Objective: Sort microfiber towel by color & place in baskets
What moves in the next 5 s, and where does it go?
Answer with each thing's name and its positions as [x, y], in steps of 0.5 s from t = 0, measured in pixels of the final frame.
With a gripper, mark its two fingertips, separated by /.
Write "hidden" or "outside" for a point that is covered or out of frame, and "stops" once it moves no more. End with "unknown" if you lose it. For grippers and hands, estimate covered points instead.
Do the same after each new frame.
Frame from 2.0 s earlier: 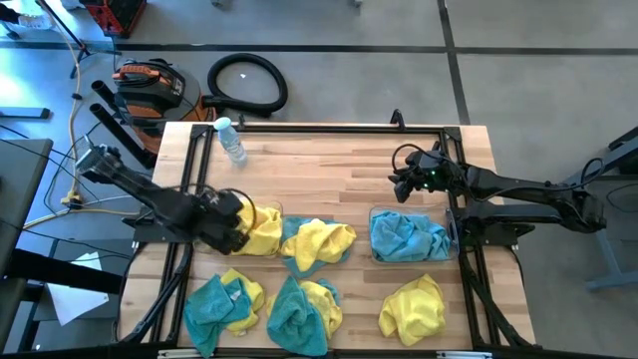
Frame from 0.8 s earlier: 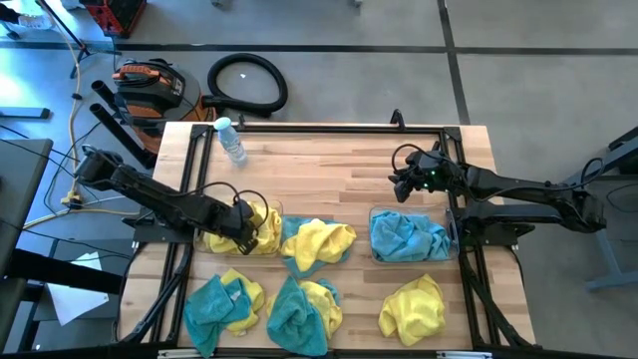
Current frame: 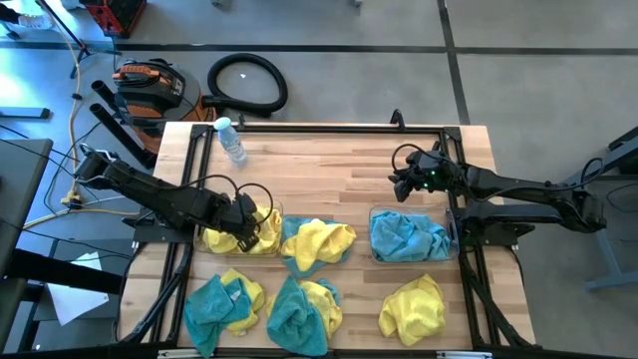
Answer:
teal towel with white tag: [214, 311] [214, 311] [214, 311] [214, 311] [213, 312] [224, 299] [243, 276] [269, 242] [294, 208] [301, 203] [345, 203]
robot's left gripper: [247, 222]/[250, 226] [247, 221]/[251, 225] [240, 256]/[244, 260] [216, 305]/[220, 309] [217, 306]/[220, 311] [221, 291]/[221, 291] [258, 240]/[258, 240] [296, 201]/[296, 201] [306, 182]/[306, 182] [305, 181]/[306, 183] [299, 183]/[301, 190]
robot's right gripper: [388, 177]/[393, 173] [388, 177]/[393, 173] [390, 180]/[395, 175] [391, 178]/[396, 174] [391, 177]/[396, 173] [391, 176]/[396, 171] [376, 168]/[379, 163] [347, 198]/[346, 185] [299, 206]/[300, 187] [291, 196]/[292, 194] [330, 198]/[330, 197]

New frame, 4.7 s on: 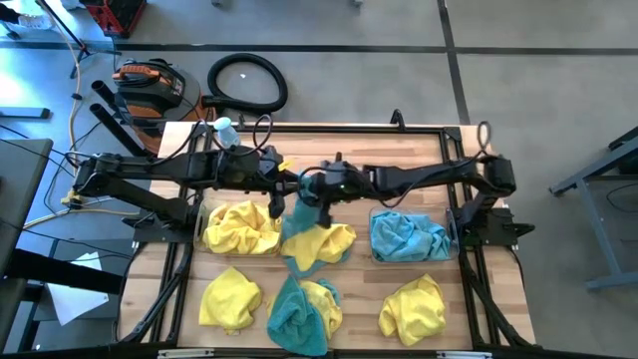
teal towel with white tag: [302, 204] [373, 202] [417, 215] [411, 232] [411, 230] [412, 233] stops
robot's left gripper: [303, 180]/[304, 186] [298, 186]/[299, 194] [295, 203]/[296, 210] [293, 209]/[295, 216] stops
robot's right gripper: [301, 199]/[301, 197] [364, 196]/[364, 196] [422, 207]/[422, 207] [415, 243]/[415, 243] [415, 239]/[421, 232] [421, 226]/[427, 219] [413, 242]/[413, 242] [410, 244]/[410, 243] [403, 229]/[404, 229] [393, 241]/[393, 241] [399, 231]/[399, 231]

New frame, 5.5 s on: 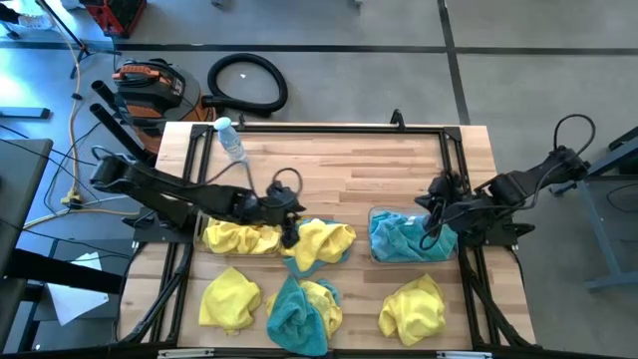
second yellow towel: [318, 242] [317, 241] [314, 239] [299, 230] [267, 213] [245, 216] [230, 219] [231, 219] [243, 226] stops
robot's left gripper: [306, 210]/[308, 217] [332, 221]/[335, 227] [322, 226]/[322, 227] [313, 210]/[313, 210] [258, 194]/[258, 194] [225, 199]/[225, 199] [204, 203]/[204, 203] [204, 202]/[204, 202] [238, 227]/[238, 228] [264, 218]/[264, 218] [268, 224]/[269, 226]

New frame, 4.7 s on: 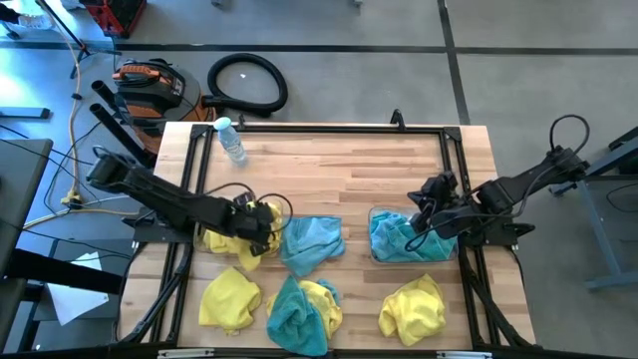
robot's left gripper: [266, 223]/[266, 223] [268, 221]/[269, 226] [255, 212]/[257, 217] [247, 229]/[249, 233] [251, 227]/[253, 231] [256, 210]/[257, 216] [262, 218]/[263, 224] [262, 223]/[263, 229] stops
robot's right gripper: [407, 195]/[407, 195] [406, 197]/[406, 197] [406, 197]/[406, 197] [406, 195]/[406, 195] [406, 195]/[406, 195] [405, 195]/[405, 195] [357, 223]/[357, 223] [316, 265]/[316, 265] [298, 295]/[297, 285] [298, 315]/[297, 300] [300, 291]/[301, 290]

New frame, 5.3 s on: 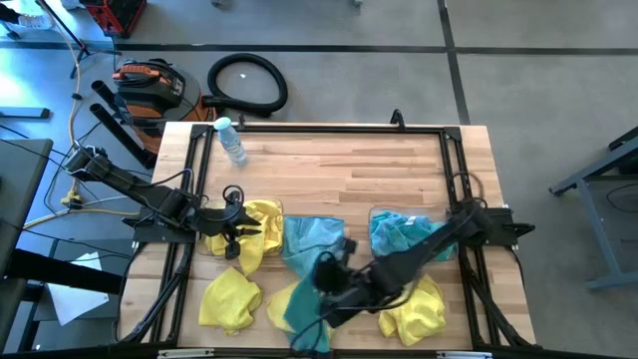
plain teal towel: [309, 308] [352, 244] [372, 220] [392, 216] [402, 227] [409, 230] [410, 233] [411, 233] stops
robot's right gripper: [316, 269]/[316, 269] [364, 230]/[364, 230] [383, 194]/[383, 194] [392, 190]/[392, 190] [427, 209]/[427, 209] [438, 179]/[438, 179] [406, 213]/[406, 213] [386, 235]/[386, 235] [383, 252]/[383, 252] [383, 248]/[383, 248] [386, 237]/[388, 232]

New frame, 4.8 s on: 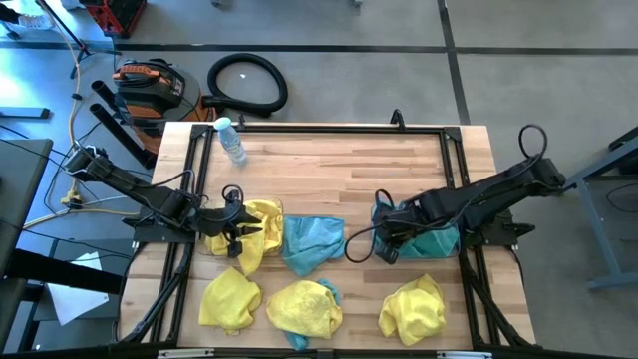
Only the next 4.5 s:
robot's left gripper: [262, 223]/[262, 229] [261, 223]/[262, 229] [262, 223]/[262, 229] [262, 223]/[262, 229] [262, 223]/[262, 229] [262, 222]/[262, 228] [274, 232]/[274, 238] [311, 265]/[310, 272] [325, 295]/[323, 301] [307, 285]/[307, 285]
robot's right gripper: [383, 241]/[384, 240] [399, 238]/[403, 231] [388, 229]/[392, 221] [384, 240]/[388, 233] [390, 235]/[394, 228] [397, 241]/[401, 233] [404, 259]/[408, 250] [404, 259]/[408, 251] [402, 262]/[406, 253] [397, 261]/[402, 252]

